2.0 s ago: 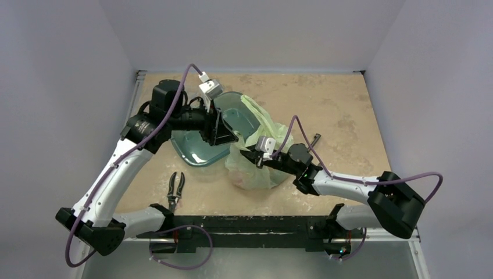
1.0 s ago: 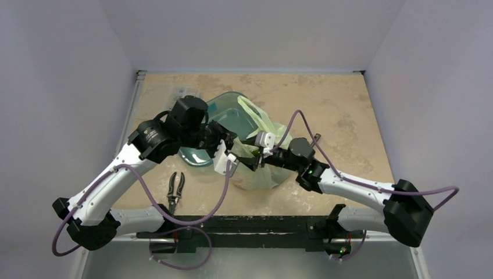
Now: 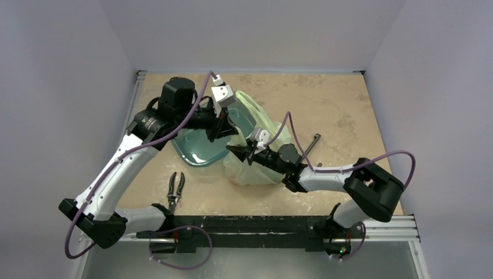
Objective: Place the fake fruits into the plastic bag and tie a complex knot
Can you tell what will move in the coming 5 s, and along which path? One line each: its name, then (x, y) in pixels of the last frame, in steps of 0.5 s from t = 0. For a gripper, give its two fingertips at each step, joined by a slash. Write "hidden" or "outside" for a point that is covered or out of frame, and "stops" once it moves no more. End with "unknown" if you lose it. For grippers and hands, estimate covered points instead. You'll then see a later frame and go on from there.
robot's left gripper: (239, 131)/(239, 131) (238, 135)/(238, 135) (234, 138)/(234, 138) (230, 141)/(230, 142) (235, 140)/(235, 144) (206, 140)/(219, 156) (236, 134)/(249, 149) (246, 141)/(246, 141) (244, 143)/(244, 143) (245, 147)/(245, 147) (244, 151)/(244, 151)
robot's right gripper: (227, 147)/(228, 146) (230, 157)/(230, 157) (229, 167)/(236, 148) (246, 173)/(251, 145) (238, 165)/(238, 162) (242, 145)/(242, 145) (243, 138)/(243, 138) (242, 137)/(252, 129) (273, 117)/(287, 104) (266, 131)/(272, 118) (259, 137)/(264, 123)

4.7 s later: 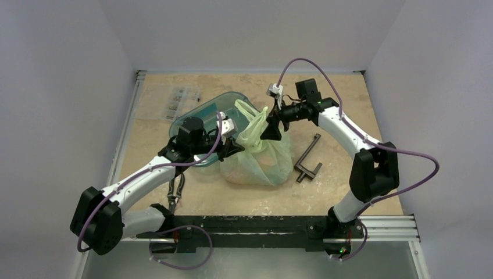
robot's left gripper: (244, 148)/(244, 148) (244, 152)/(244, 152) (242, 150)/(242, 150) (243, 151)/(243, 151) (241, 149)/(241, 149) (243, 145)/(243, 147) (234, 124)/(241, 137) (249, 130)/(257, 140) (258, 134)/(258, 135) (256, 138)/(256, 138) (254, 134)/(254, 134)
robot's right gripper: (260, 137)/(265, 123) (259, 138)/(265, 124) (260, 133)/(260, 133) (263, 139)/(265, 130) (263, 147)/(265, 131) (261, 134)/(261, 133) (262, 134)/(262, 134) (262, 134)/(262, 134) (263, 144)/(264, 137) (261, 147)/(262, 130) (254, 148)/(254, 130)

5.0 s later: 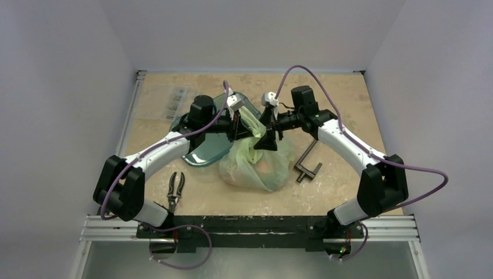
light green plastic bag with fake fruits: (257, 159) (257, 160) (258, 163) (258, 164) (257, 164) (257, 167) (258, 168) (259, 168) (262, 167) (263, 161) (263, 176)
robot's left gripper: (254, 134)/(254, 134) (248, 136)/(250, 141) (225, 102)/(232, 117) (244, 118)/(246, 125) (237, 121)/(237, 121) (246, 139)/(246, 139) (260, 161)/(260, 161) (257, 149)/(257, 149) (265, 148)/(265, 148) (264, 142)/(264, 142) (272, 149)/(272, 149)
robot's right gripper: (254, 148)/(254, 130) (256, 136)/(256, 136) (259, 143)/(259, 143) (260, 145)/(260, 145) (261, 141)/(261, 141) (263, 143)/(263, 143) (265, 144)/(265, 144) (268, 151)/(268, 151) (270, 146)/(270, 146) (256, 144)/(256, 144) (257, 148)/(257, 148)

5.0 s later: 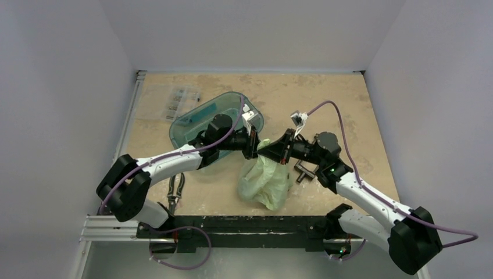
robot's left gripper: (271, 153)/(271, 153) (265, 166)/(265, 166) (263, 167)/(263, 167) (267, 174)/(267, 174) (270, 170)/(270, 170) (267, 166)/(267, 166) (269, 163)/(269, 163) (274, 165)/(274, 165) stops
robot's right gripper: (258, 152)/(258, 152) (273, 154)/(278, 138) (281, 162)/(284, 160) (259, 172)/(262, 167) (249, 167)/(252, 160) (271, 167)/(274, 158) (270, 169)/(272, 164) (256, 168)/(258, 161) (265, 163)/(267, 152) (284, 166)/(284, 162) (270, 163)/(269, 160)

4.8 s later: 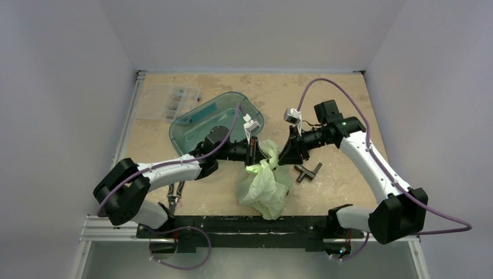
robot's left gripper: (275, 167)/(275, 167) (276, 167)/(276, 167) (279, 169)/(279, 169) (280, 168)/(280, 168) (281, 168)/(281, 168) (261, 155)/(263, 160) (247, 160)/(248, 177) (260, 161)/(260, 161) (244, 160)/(246, 178) (259, 155)/(260, 167) (252, 164)/(252, 164)
robot's right gripper: (278, 164)/(278, 160) (264, 158)/(264, 152) (283, 169)/(283, 158) (278, 168)/(278, 158) (274, 164)/(274, 163) (275, 165)/(275, 165) (275, 162)/(275, 162) (274, 163)/(274, 163) (281, 165)/(281, 165) (274, 161)/(274, 161) (280, 166)/(280, 166)

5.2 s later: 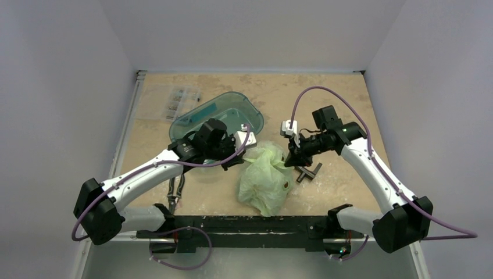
light green plastic bag with fake fruits: (265, 179) (264, 174) (265, 175) (264, 175) (264, 175) (265, 170) (264, 162) stops
robot's left gripper: (243, 161)/(243, 161) (235, 158)/(235, 158) (228, 164)/(228, 164) (219, 147)/(227, 170) (223, 148)/(226, 171) (236, 157)/(236, 157) (233, 144)/(233, 144) (226, 152)/(226, 152) (227, 151)/(234, 165) (224, 152)/(228, 165) (229, 152)/(229, 152)
robot's right gripper: (285, 165)/(285, 165) (291, 162)/(291, 162) (295, 166)/(295, 166) (297, 175)/(298, 159) (287, 174)/(288, 164) (288, 162)/(288, 162) (301, 144)/(301, 144) (307, 157)/(307, 157) (305, 163)/(315, 143) (287, 164)/(290, 152) (288, 153)/(288, 153)

